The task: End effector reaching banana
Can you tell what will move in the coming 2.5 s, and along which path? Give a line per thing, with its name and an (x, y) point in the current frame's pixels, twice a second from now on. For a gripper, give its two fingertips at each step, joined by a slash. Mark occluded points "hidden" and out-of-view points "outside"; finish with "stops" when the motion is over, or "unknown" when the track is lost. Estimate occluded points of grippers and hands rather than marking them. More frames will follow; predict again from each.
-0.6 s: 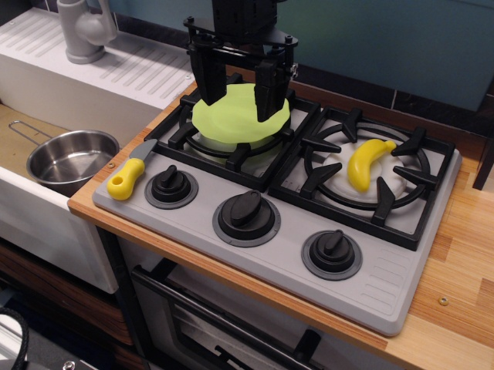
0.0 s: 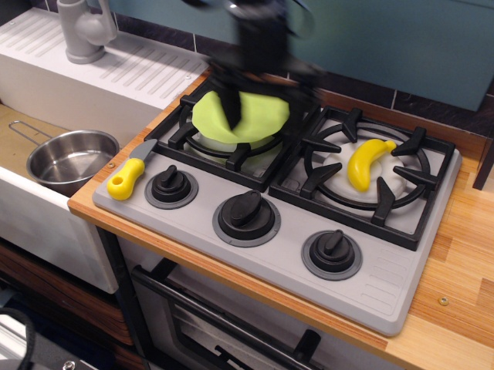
black robot gripper: (233, 129)/(296, 131) (334, 163)/(399, 172) (346, 169)/(408, 173) stops

